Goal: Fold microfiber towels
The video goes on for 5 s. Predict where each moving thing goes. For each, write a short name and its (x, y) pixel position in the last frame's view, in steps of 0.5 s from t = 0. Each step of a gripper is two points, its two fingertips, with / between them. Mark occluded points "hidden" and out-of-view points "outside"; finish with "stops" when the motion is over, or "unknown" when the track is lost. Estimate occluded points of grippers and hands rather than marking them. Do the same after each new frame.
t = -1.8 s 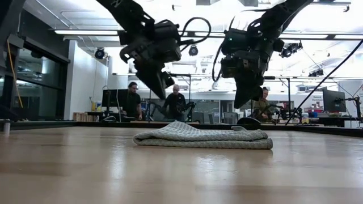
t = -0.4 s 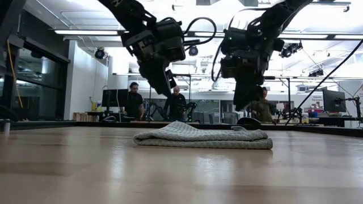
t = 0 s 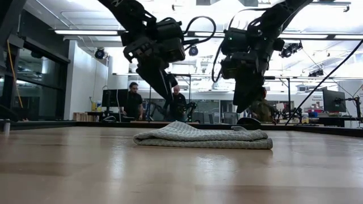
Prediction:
robot's left gripper: (171, 102)/(166, 97) (168, 104)/(163, 97) (165, 113)/(159, 105) (166, 114)/(159, 106) (163, 126)/(159, 118) (168, 125)/(164, 118) (174, 119)/(171, 114) (170, 130)/(168, 125) (173, 129)/(171, 124) (176, 127)/(174, 120) (169, 136)/(169, 128)
robot's right gripper: (235, 105)/(239, 112) (241, 112)/(245, 120) (241, 113)/(245, 121) (240, 112)/(244, 121) (244, 120)/(249, 130) (238, 127)/(242, 138) stops

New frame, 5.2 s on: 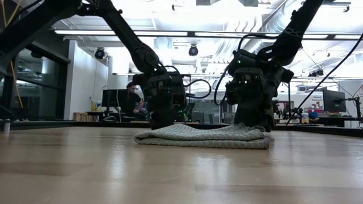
gray microfiber towel: (203, 137) (204, 137) (205, 137) (205, 137) (206, 137) (208, 136) (218, 131) (224, 132) (229, 132) (232, 130) (233, 127)
robot's left gripper: (170, 135)/(171, 127) (177, 133)/(176, 125) (177, 134)/(176, 126) (176, 134)/(176, 126) (176, 130)/(176, 130) (175, 131)/(175, 131) (175, 116)/(175, 116) (173, 120)/(173, 120) (174, 110)/(174, 110) (181, 106)/(181, 106) (177, 106)/(177, 106)
robot's right gripper: (238, 124)/(242, 136) (238, 124)/(242, 136) (242, 129)/(245, 136) (243, 133)/(243, 133) (243, 133)/(243, 133) (242, 134)/(242, 134) (245, 121)/(245, 121) (249, 124)/(249, 124) (252, 121)/(252, 121) (261, 121)/(261, 121) (266, 111)/(266, 111)

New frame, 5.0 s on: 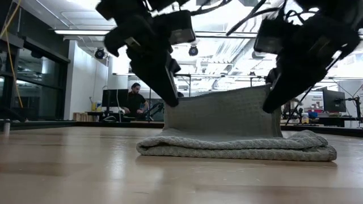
gray microfiber towel: (233, 127) (238, 123) (244, 120) (250, 120) (253, 128) (259, 134) (262, 137) (262, 141) (261, 141) stops
robot's left gripper: (177, 106)/(177, 106) (168, 93)/(168, 93) (162, 91)/(162, 91) (159, 98)/(159, 98) (170, 97)/(170, 97) (177, 127)/(177, 127) (171, 128)/(170, 128) (170, 128)/(168, 128) (166, 128)/(164, 128) (166, 101)/(163, 100) (151, 109)/(148, 108)
robot's right gripper: (266, 111)/(266, 111) (288, 101)/(287, 101) (309, 90)/(309, 90) (314, 90)/(314, 90) (331, 127)/(330, 127) (340, 126)/(339, 127) (359, 140)/(346, 143) outside/(347, 152) outside/(353, 131) outside/(359, 121) outside/(362, 119)

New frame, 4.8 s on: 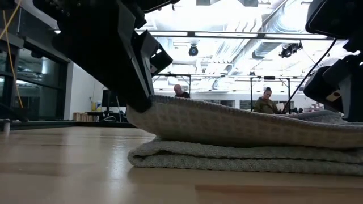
robot's left gripper: (150, 110)/(147, 109) (154, 108)/(148, 107) (170, 100)/(151, 91) (177, 97)/(164, 94) (183, 103)/(173, 104) (178, 119)/(168, 119) (178, 115)/(165, 110) (179, 111)/(166, 104) (190, 85)/(176, 71) (201, 52)/(195, 46) (168, 21)/(160, 14)
robot's right gripper: outside/(361, 119) outside outside outside/(335, 86) (319, 57)/(318, 58) (321, 84)/(321, 84) (316, 85)/(316, 85) (315, 102)/(315, 102) outside (269, 30)/(269, 30) outside

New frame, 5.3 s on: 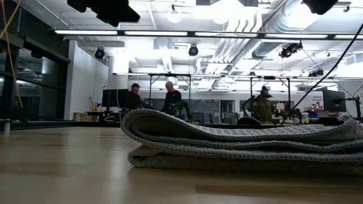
robot's left gripper: (140, 18)/(130, 10) (117, 21)/(108, 15) (119, 48)/(113, 43) (121, 54)/(113, 48) (121, 52)/(113, 46) (120, 51)/(111, 44) (113, 37)/(100, 26) (110, 30)/(95, 19) (107, 24)/(90, 12) (61, 24)/(32, 10) (21, 4)/outside

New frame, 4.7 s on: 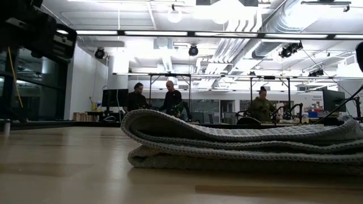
robot's left gripper: (43, 16)/(10, 1) (12, 5)/outside (4, 20)/outside (20, 39)/outside (29, 48)/outside stops

